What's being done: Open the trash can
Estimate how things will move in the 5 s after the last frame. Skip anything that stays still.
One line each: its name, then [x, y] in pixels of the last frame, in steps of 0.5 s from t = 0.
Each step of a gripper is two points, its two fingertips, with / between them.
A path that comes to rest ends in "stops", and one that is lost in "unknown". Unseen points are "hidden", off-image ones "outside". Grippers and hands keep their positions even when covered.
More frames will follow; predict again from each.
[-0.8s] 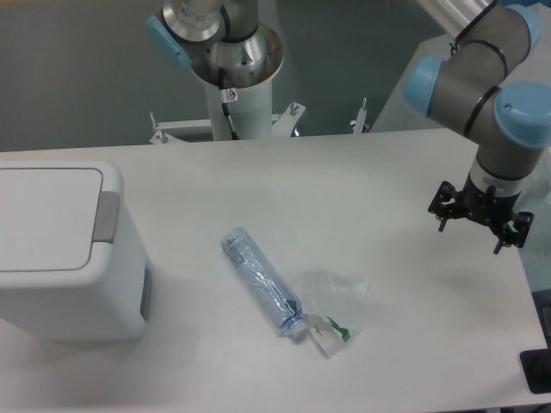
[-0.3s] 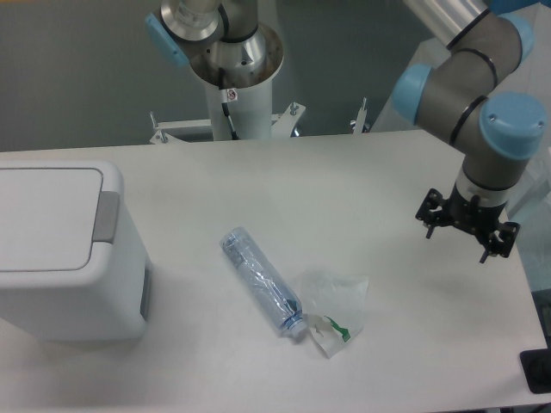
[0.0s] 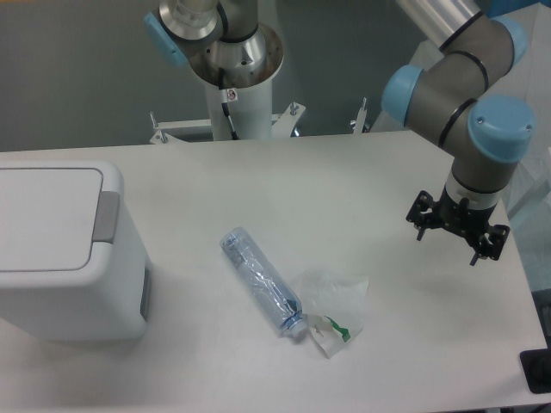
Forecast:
white trash can lid: [47, 219] [47, 219] [47, 219] [47, 219] [47, 219] [47, 219] [47, 219] [47, 219] [45, 216] [28, 194] hidden
gripper: [472, 261]/[423, 237] [458, 254]/[407, 235] [411, 234]/[358, 216] [344, 237]/[287, 222] [269, 239]/[208, 226] [210, 238]/[145, 224] [173, 236]/[109, 218] stops

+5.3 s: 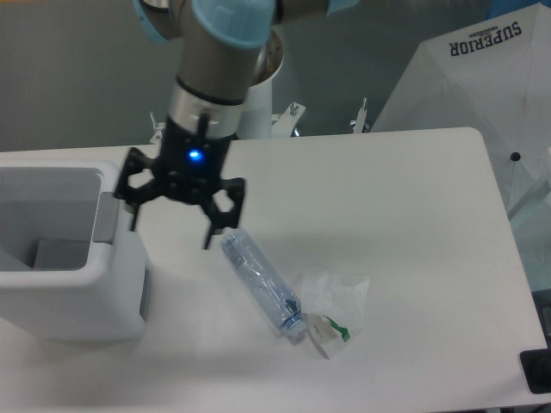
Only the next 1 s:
gripper: [191, 246]/[124, 228] [308, 242]/[244, 233] [386, 248]/[326, 236]

